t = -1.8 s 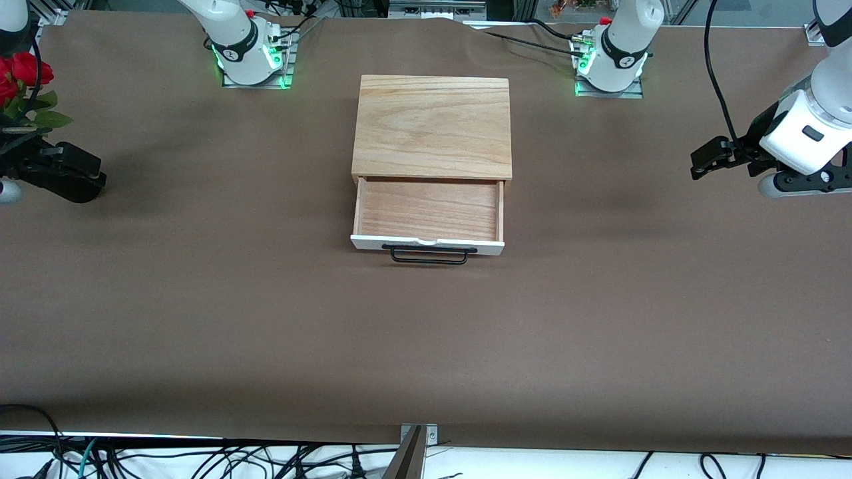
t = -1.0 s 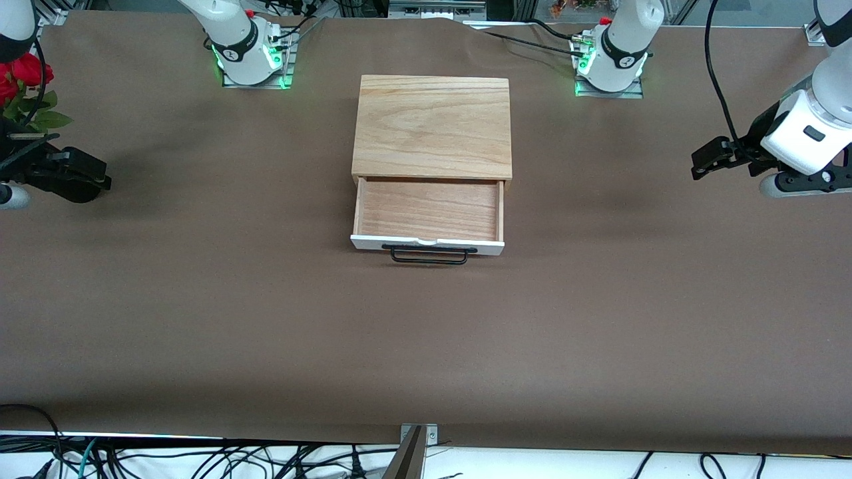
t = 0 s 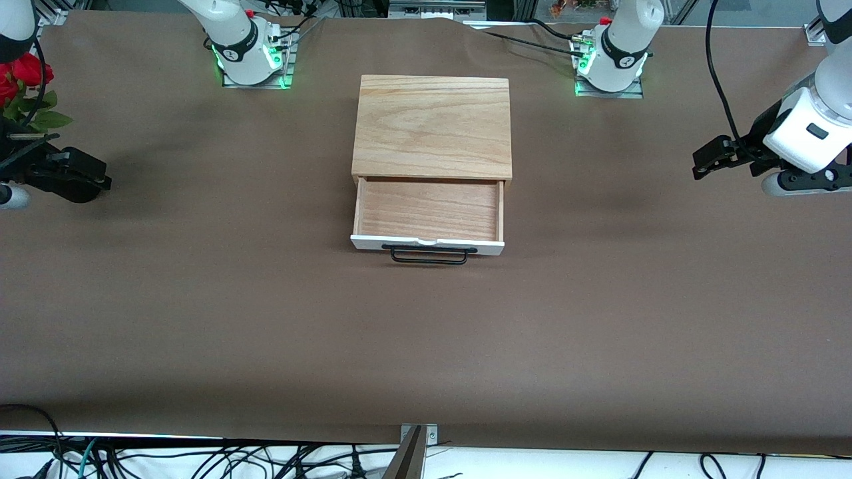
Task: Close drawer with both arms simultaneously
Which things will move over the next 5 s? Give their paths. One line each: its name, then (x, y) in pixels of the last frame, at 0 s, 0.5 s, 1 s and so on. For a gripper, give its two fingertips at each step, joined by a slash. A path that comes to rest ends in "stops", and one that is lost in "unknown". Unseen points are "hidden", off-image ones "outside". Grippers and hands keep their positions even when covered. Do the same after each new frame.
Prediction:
robot's left gripper: (695, 175)/(748, 171) (695, 175)/(748, 171) (695, 175)/(748, 171) (682, 182)/(734, 179) (643, 201)/(691, 201) (593, 218)/(635, 220) (522, 245)/(557, 248) (467, 261)/(501, 265) (459, 260)/(492, 263) (454, 251)/(488, 255) (456, 243)/(489, 247)
robot's right gripper: (54, 187)/(107, 186) (54, 187)/(107, 186) (54, 187)/(107, 186) (54, 187)/(107, 186) (59, 190)/(111, 188) (132, 223)/(180, 216) (220, 264)/(263, 251) (291, 286)/(329, 272) (332, 283)/(369, 271) (350, 271)/(386, 259) (357, 255)/(392, 243)

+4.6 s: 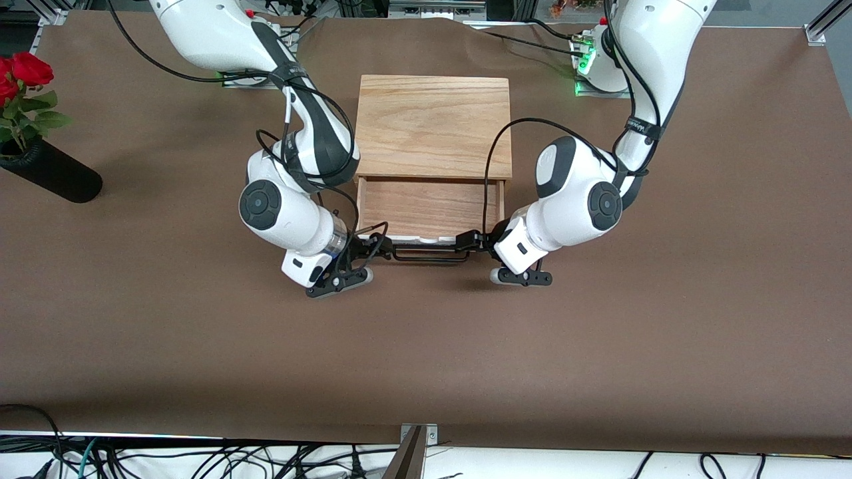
wooden drawer with white front: (430, 201) (431, 189) (431, 177) (432, 163) (433, 148) stops
robot's left gripper: (455, 249)/(488, 253) (456, 243)/(489, 247) (458, 229)/(492, 233) (474, 209)/(507, 212) (473, 189)/(507, 193) (474, 182)/(507, 187) (493, 196)/(527, 200) (529, 214)/(567, 219) (601, 198)/(647, 203) (677, 195)/(727, 193) (701, 192)/(752, 188)
robot's right gripper: (351, 269)/(387, 257) (356, 253)/(391, 242) (358, 238)/(392, 226) (365, 223)/(399, 210) (365, 211)/(398, 197) (362, 204)/(394, 191) (360, 210)/(393, 198) (310, 250)/(346, 238) (245, 276)/(287, 267) (147, 268)/(197, 264) (80, 234)/(133, 235)

